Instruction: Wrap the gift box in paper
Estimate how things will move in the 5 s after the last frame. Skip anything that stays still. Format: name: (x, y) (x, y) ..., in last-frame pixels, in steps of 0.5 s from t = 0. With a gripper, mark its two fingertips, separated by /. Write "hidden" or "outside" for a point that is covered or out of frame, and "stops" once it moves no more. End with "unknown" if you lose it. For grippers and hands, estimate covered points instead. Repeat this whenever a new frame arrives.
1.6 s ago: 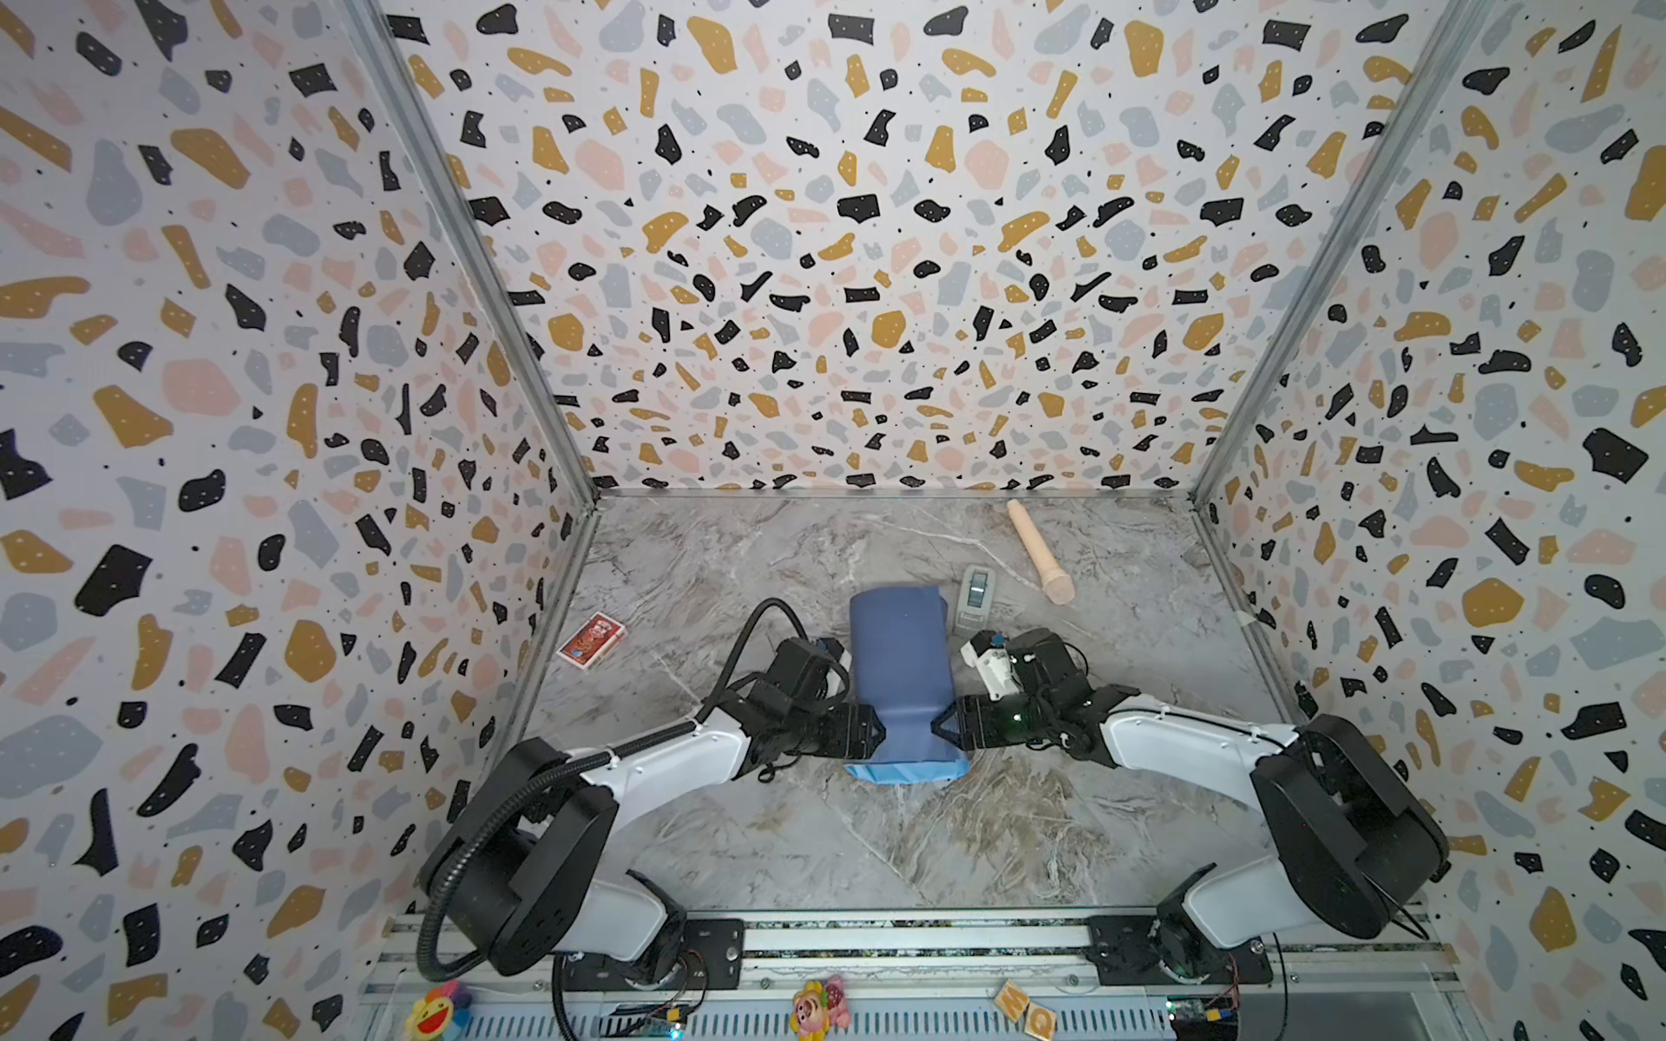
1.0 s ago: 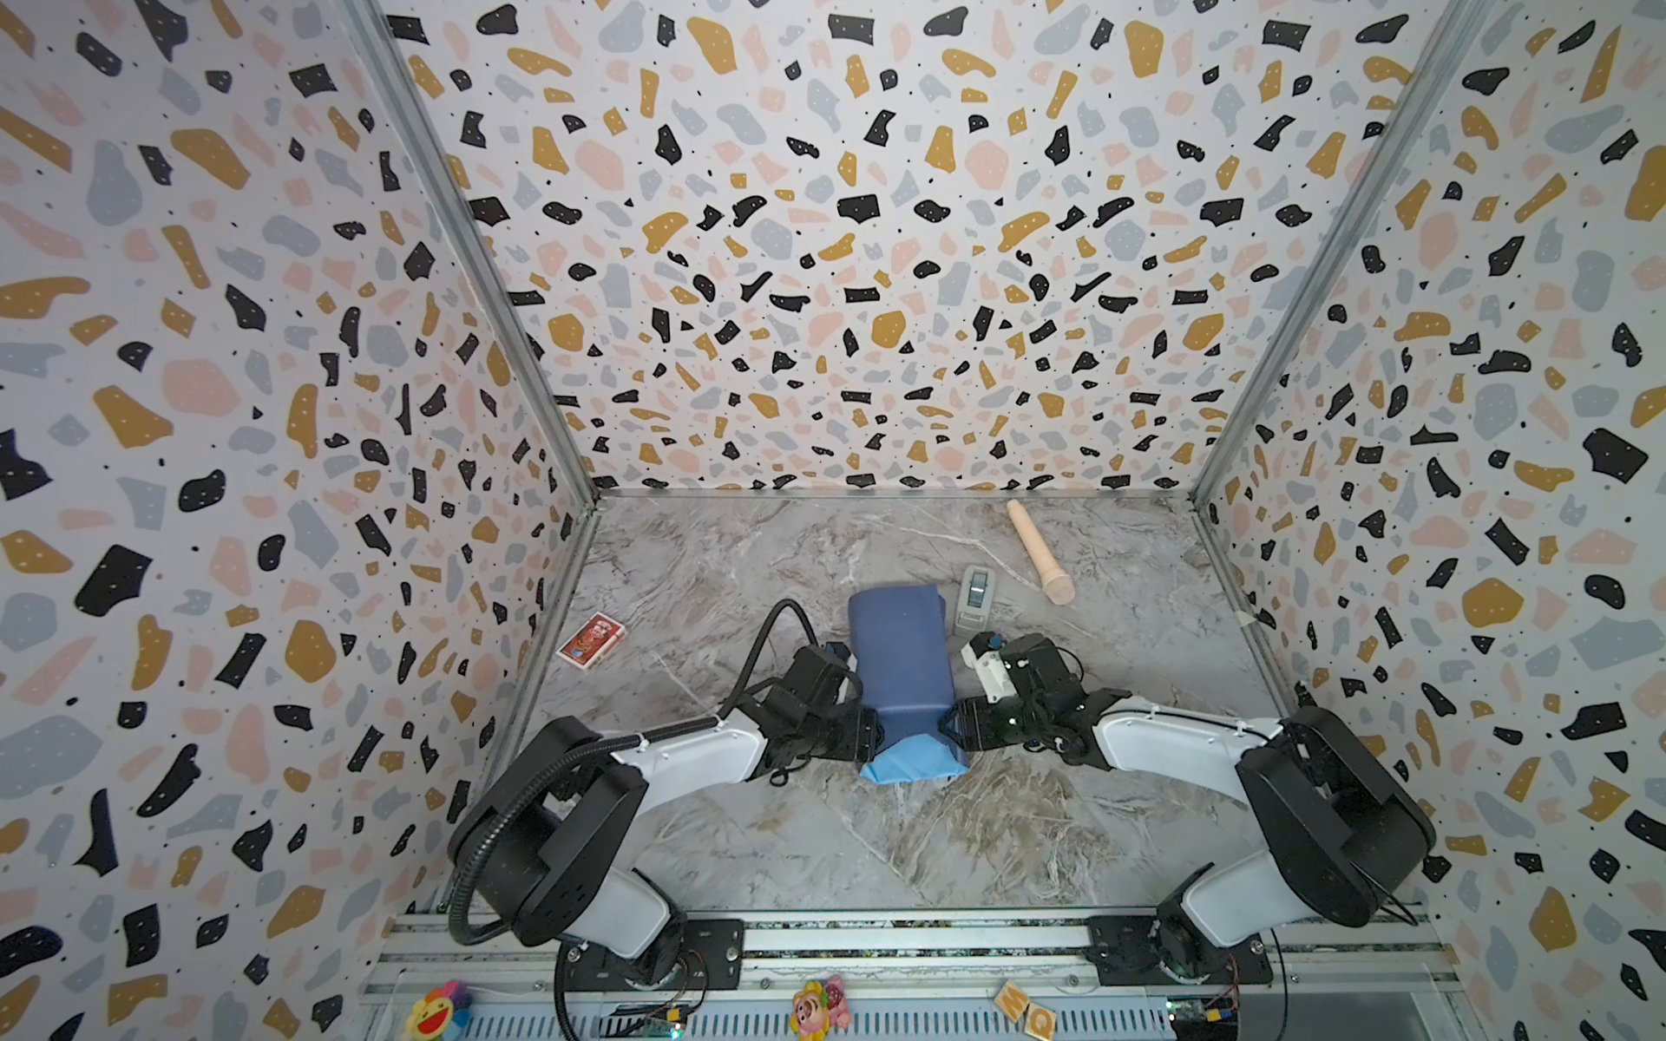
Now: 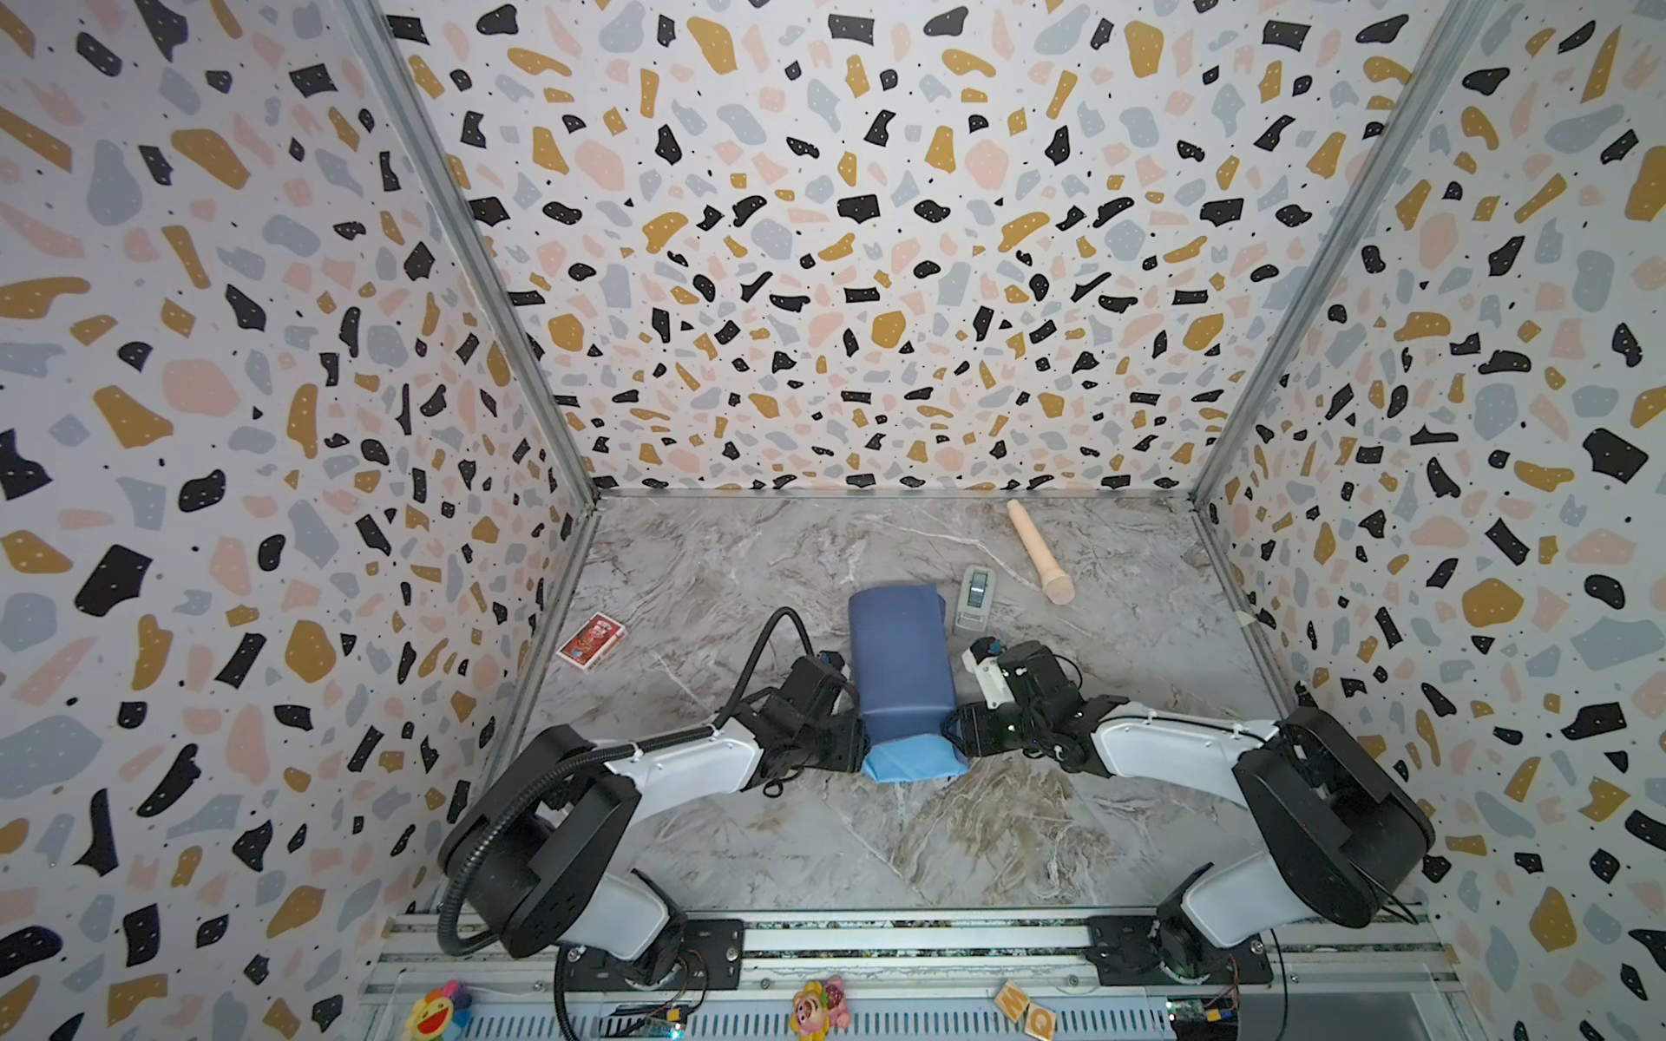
robot's left gripper: (831, 736)/(867, 740) (851, 753)/(881, 755) (874, 764)/(890, 764) (863, 765)/(871, 764) (847, 780)/(880, 787) (861, 766)/(881, 776) (862, 775)/(878, 784) (870, 776)/(876, 779) (872, 777)/(873, 778) (865, 779)/(866, 779) (851, 778)/(870, 777)

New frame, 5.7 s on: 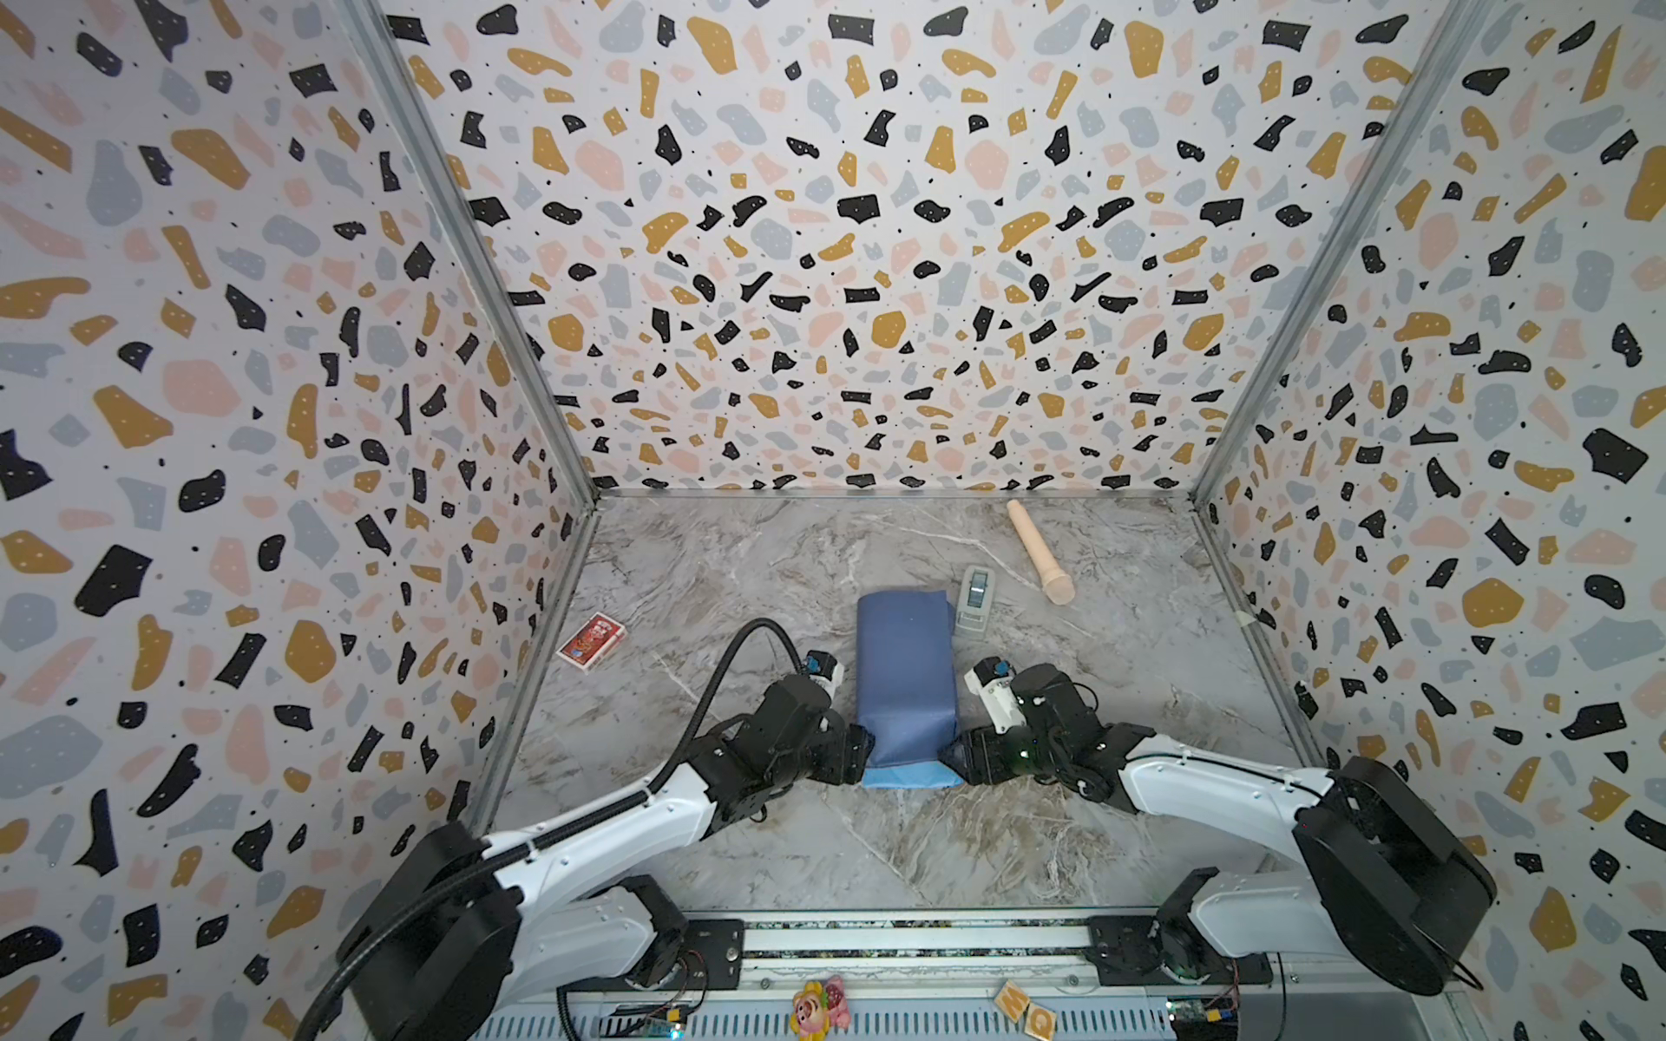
robot's left gripper: (830, 730)/(874, 739) (831, 738)/(866, 747) (830, 736)/(865, 743) (829, 732)/(873, 744) (834, 738)/(867, 748) (855, 743)/(869, 746) (865, 747)/(870, 747) (860, 760)/(888, 765) (871, 763)/(888, 768) stops

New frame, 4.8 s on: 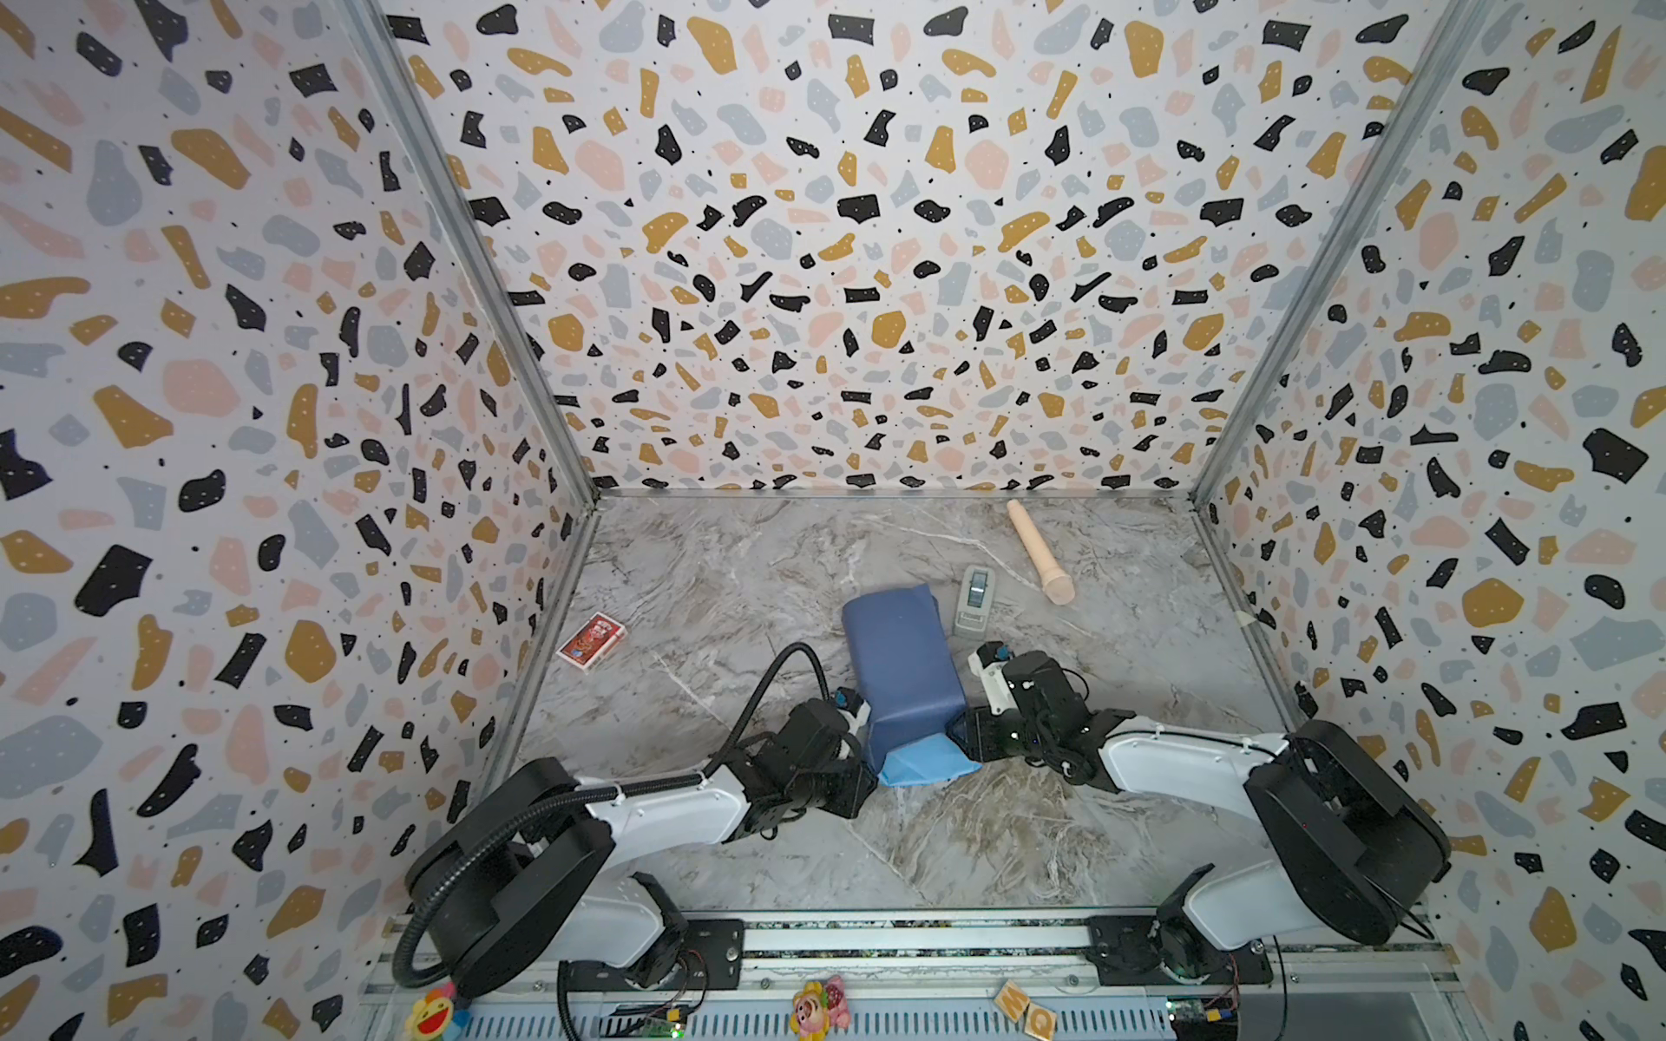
robot's left gripper: (863, 776)/(878, 780) (874, 773)/(880, 775) (875, 762)/(887, 765) (872, 758)/(877, 759) (865, 755)/(870, 755) (843, 753)/(855, 753) (844, 759)/(866, 760) (867, 773)/(885, 774) stops

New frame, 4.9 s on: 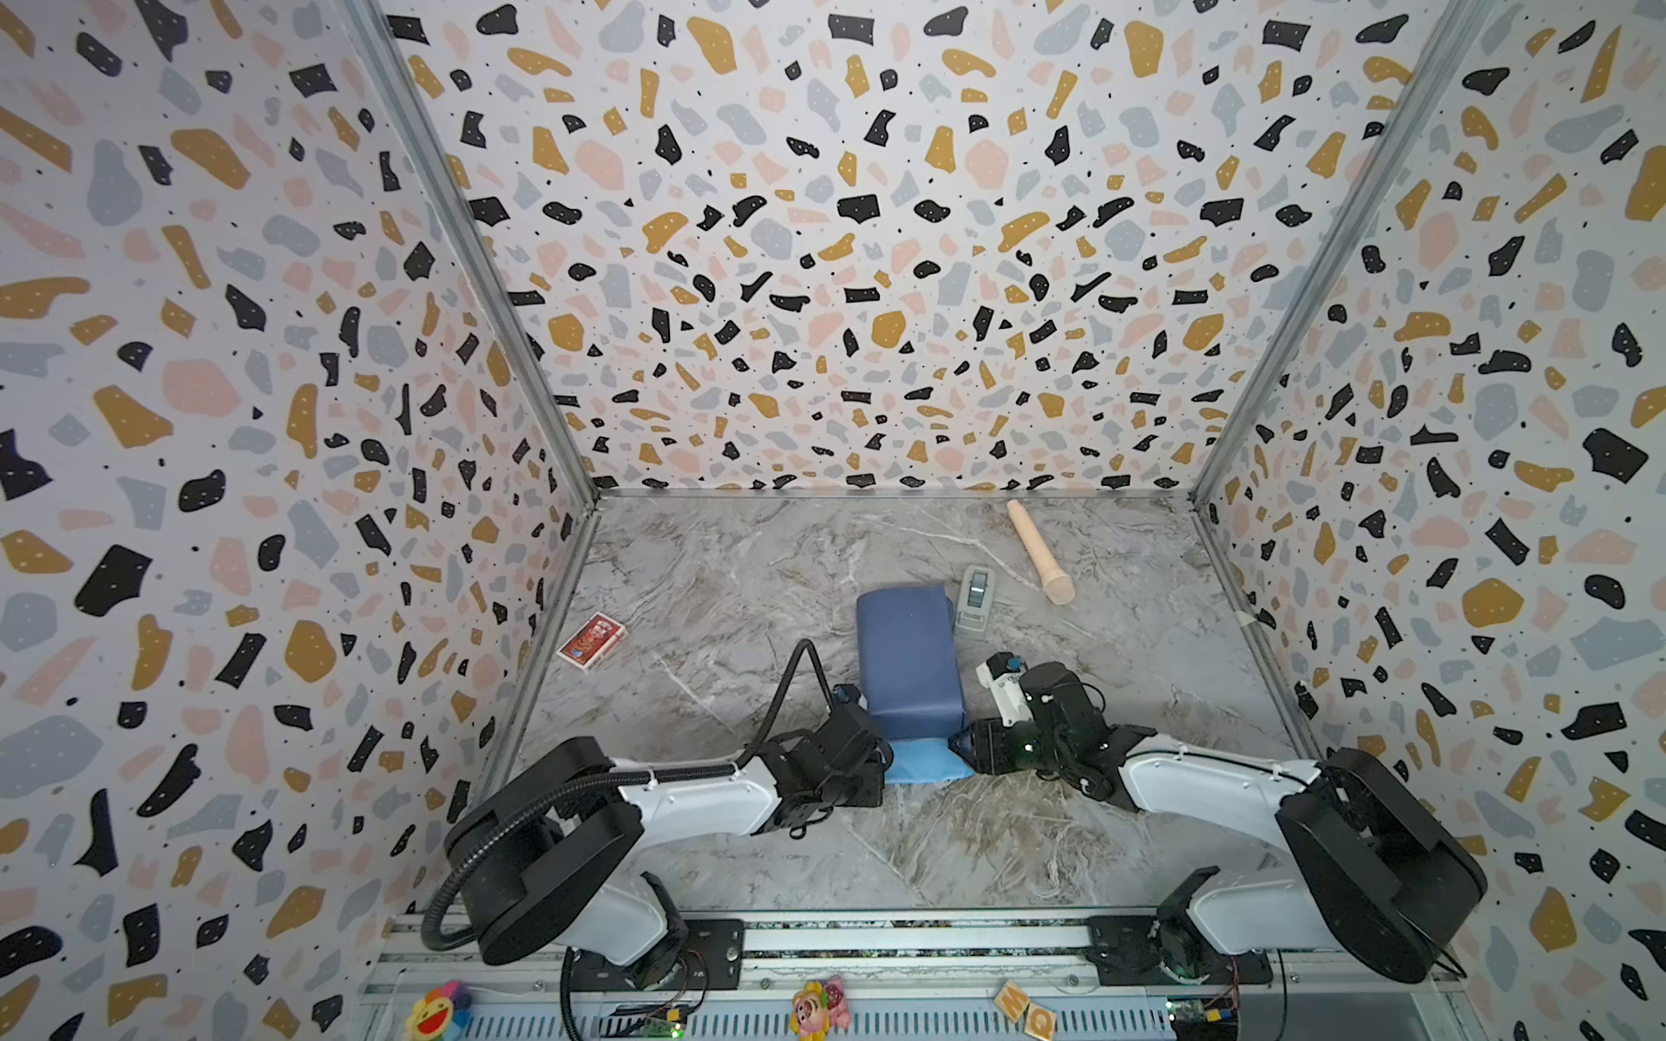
robot's left gripper: (867, 771)/(878, 770) (846, 754)/(878, 757) (853, 738)/(869, 740) (857, 735)/(868, 737) (829, 711)/(878, 721) (872, 660)/(903, 703) (898, 671)/(907, 718) stops
robot's right gripper: (948, 741)/(967, 738) (944, 747)/(966, 744) (943, 734)/(961, 732) (949, 728)/(964, 726) (952, 735)/(977, 730) (985, 716)/(1009, 714) (978, 719)/(999, 720) (968, 723)/(987, 723) (958, 721)/(974, 720) (952, 721)/(967, 721) (947, 721)/(959, 722)

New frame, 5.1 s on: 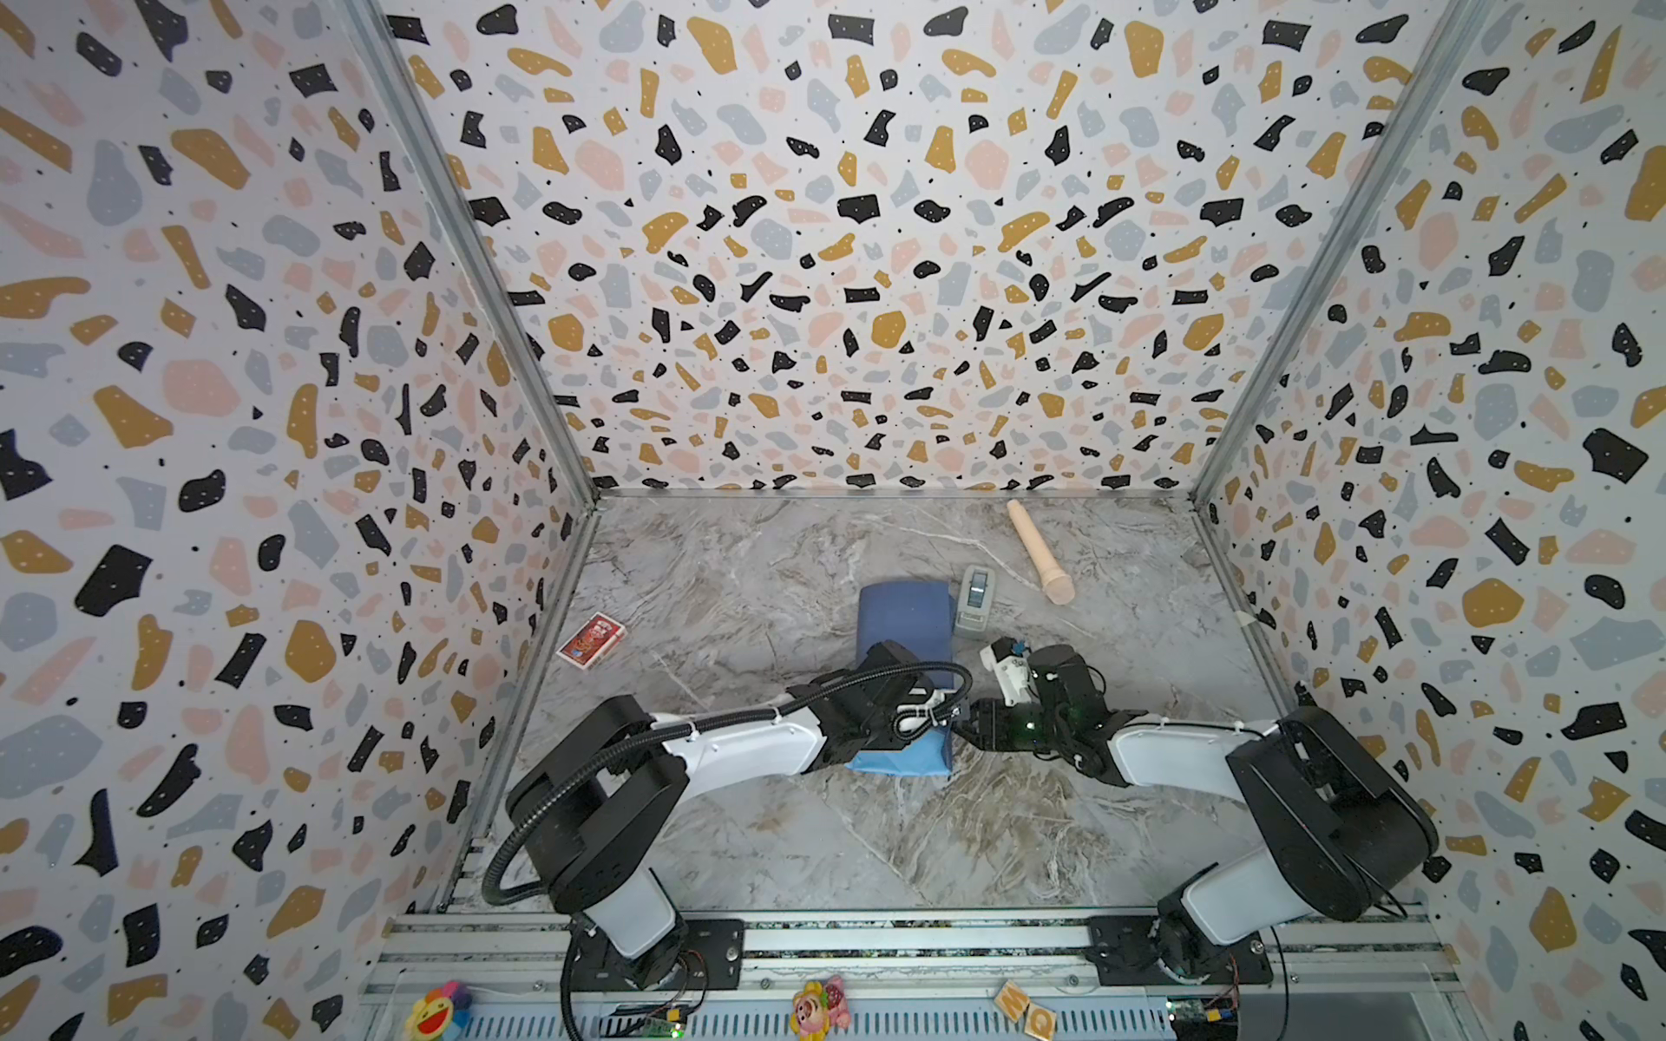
robot's left gripper: (901, 677)/(905, 715) (873, 621)/(904, 665) (861, 658)/(900, 667) (865, 685)/(901, 689) (826, 686)/(870, 700) (859, 666)/(891, 720) (879, 677)/(897, 728) stops
robot's right gripper: (948, 722)/(960, 722) (959, 717)/(971, 717) (970, 716)/(983, 717) (956, 665)/(968, 666) (941, 672)/(955, 671) (974, 709)/(990, 708) (969, 716)/(984, 715) (952, 719)/(965, 718) (945, 717)/(955, 716) (937, 720)/(945, 720) (933, 729)/(940, 729)

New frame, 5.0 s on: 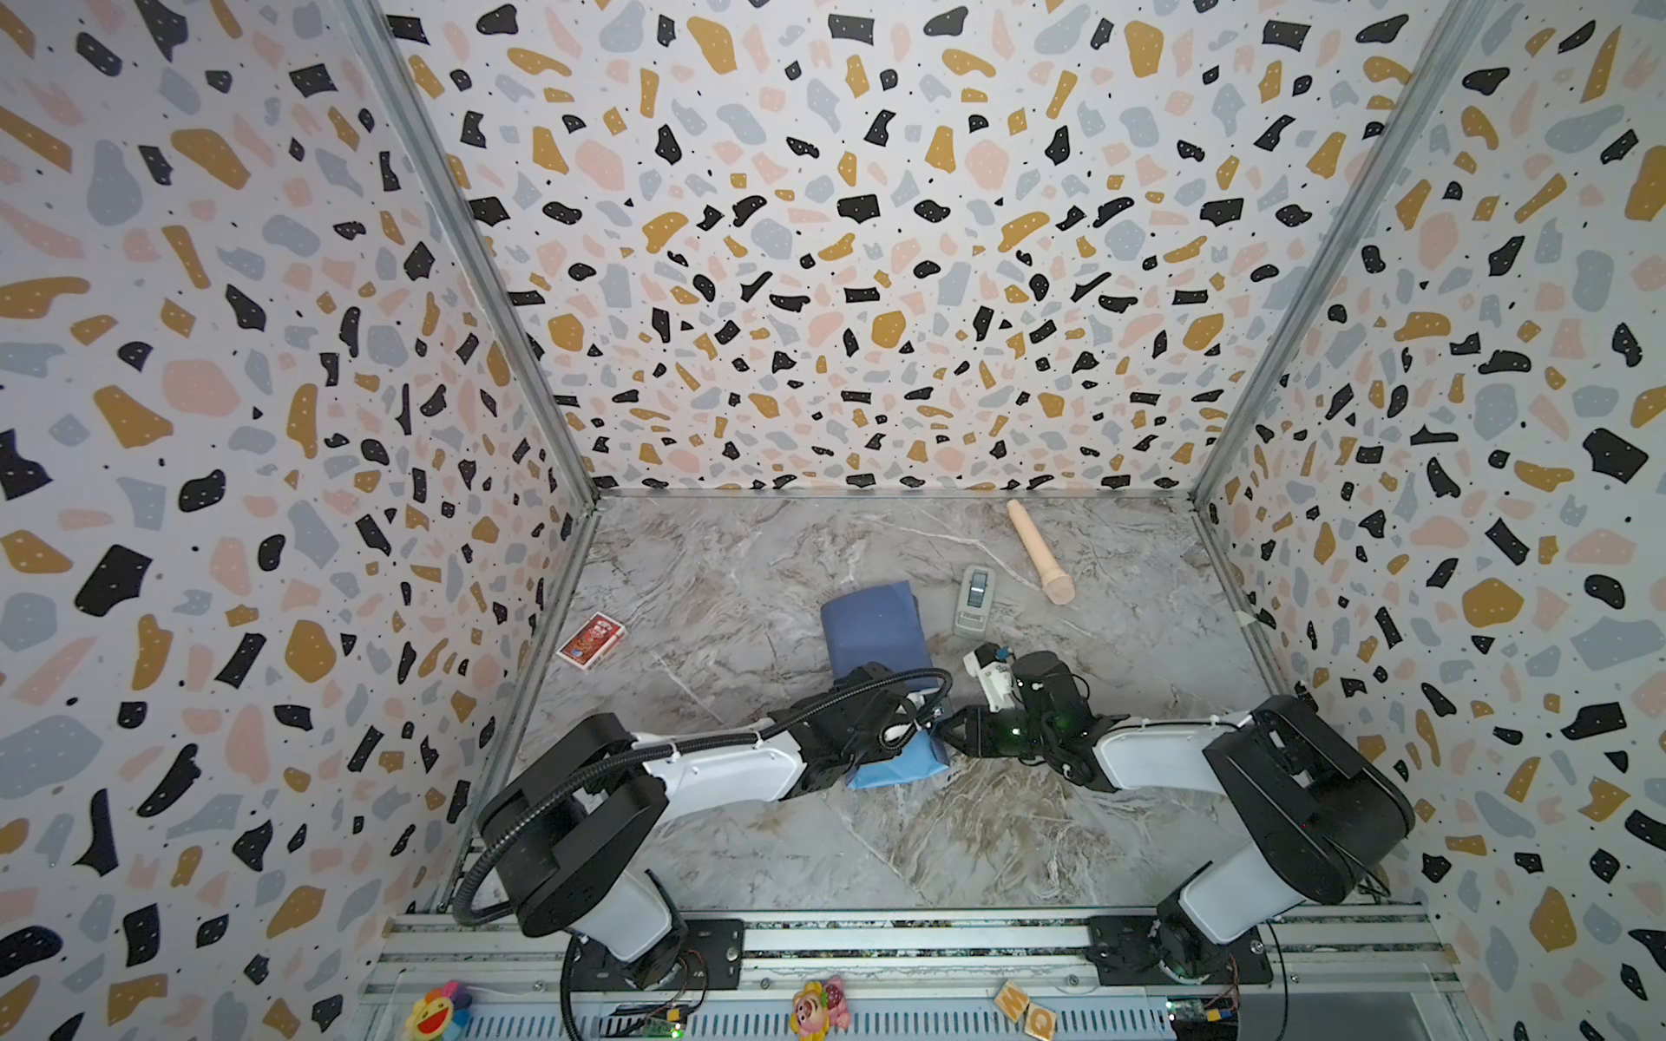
robot's right gripper: (933, 729)/(940, 729) (926, 730)/(930, 731) (922, 729)/(925, 729) (919, 728)/(922, 728) (918, 730)/(920, 731) (918, 731)/(920, 731) (917, 748)/(918, 748) (910, 756)/(911, 756) (919, 738)/(920, 738) (923, 746)/(923, 746) (916, 762)/(916, 762)

